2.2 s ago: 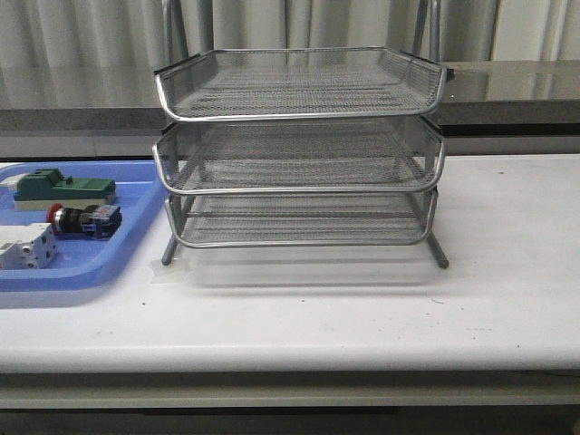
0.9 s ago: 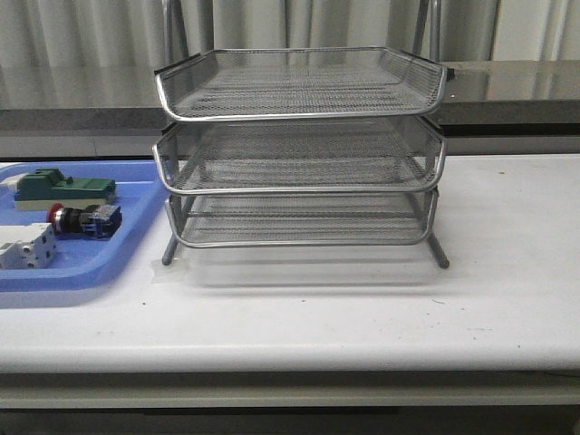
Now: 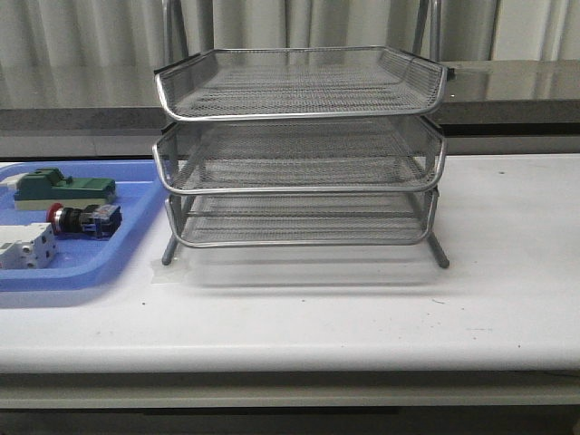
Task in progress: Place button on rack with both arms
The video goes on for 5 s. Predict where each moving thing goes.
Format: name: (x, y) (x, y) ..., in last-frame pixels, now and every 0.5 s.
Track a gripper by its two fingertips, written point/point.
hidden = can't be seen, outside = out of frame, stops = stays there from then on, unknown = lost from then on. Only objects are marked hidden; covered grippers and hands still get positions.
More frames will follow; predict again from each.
silver mesh tray: (300, 155) (300, 155) (300, 155) (300, 155) (301, 166) (302, 179) (304, 196) stops
robot's right gripper: outside (478, 72)/(511, 116) (442, 149)/(472, 185) (408, 156)/(434, 189) (410, 186)/(417, 195) (433, 226)/(441, 236) (472, 251)/(481, 261) (483, 209)/(532, 254) (565, 80)/outside outside outside

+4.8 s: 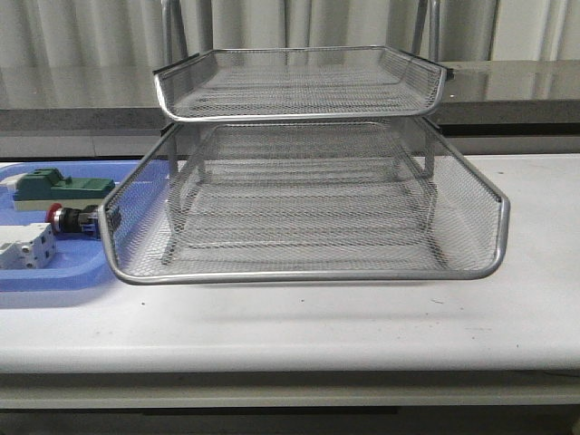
robot's left gripper: outside outside outside outside outside outside outside outside outside (40, 86)/(65, 105) (74, 156)/(75, 181)

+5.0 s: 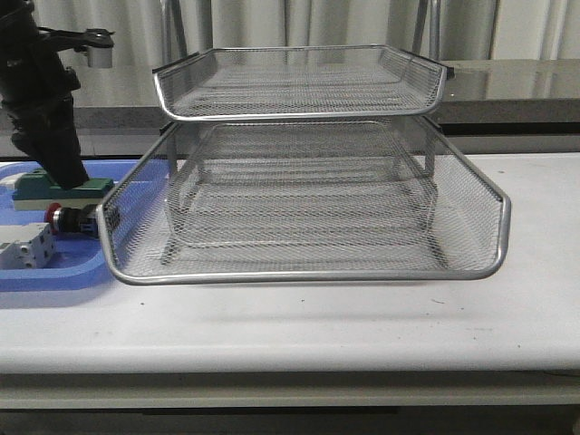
red push button switch: (84, 220) (84, 220) (83, 220) (77, 188) (65, 109) (69, 51) (144, 81) (218, 111) (247, 140) (266, 169) (284, 198)
robot's left gripper: (74, 156)/(75, 181) (93, 190)/(89, 217) (99, 217)/(96, 245) (98, 219)/(96, 232) (97, 121)/(102, 133) (61, 27)/(69, 38) (78, 21)/(82, 32) (240, 99)/(244, 112) (316, 149)/(327, 166) (309, 162)/(325, 188) (285, 85)/(307, 103)

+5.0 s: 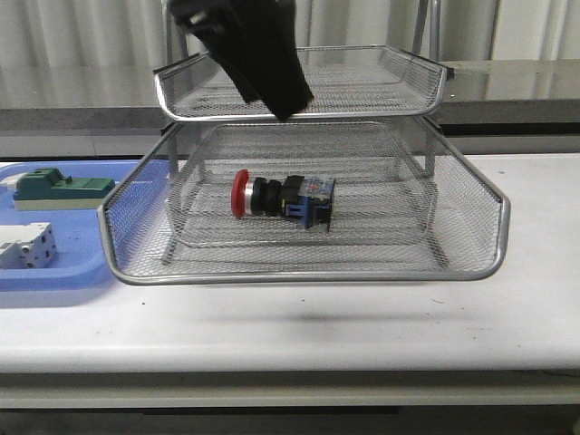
robot's left gripper: (285, 85)/(307, 103) outside outside outside stops
robot's right gripper: outside outside outside outside outside outside outside outside outside (442, 221)/(442, 221) (322, 350)/(322, 350)

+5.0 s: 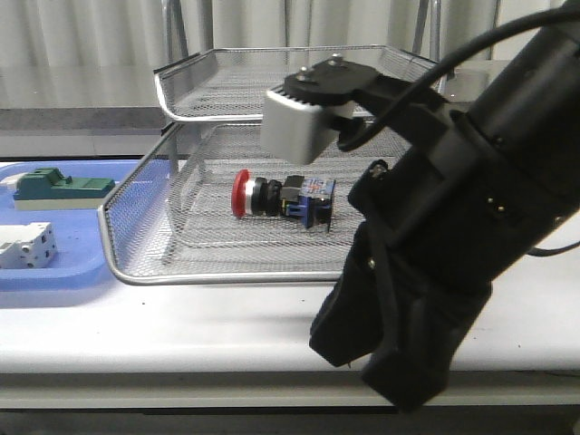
red push button switch: (284, 198) (281, 185) (286, 151) (287, 146) stops
silver mesh tray: (304, 200) (299, 187) (301, 158) stops
robot's right gripper: (322, 350)/(322, 350) (276, 300)/(276, 300) (313, 227)/(313, 227) (356, 167)/(356, 167) outside outside outside outside outside outside outside

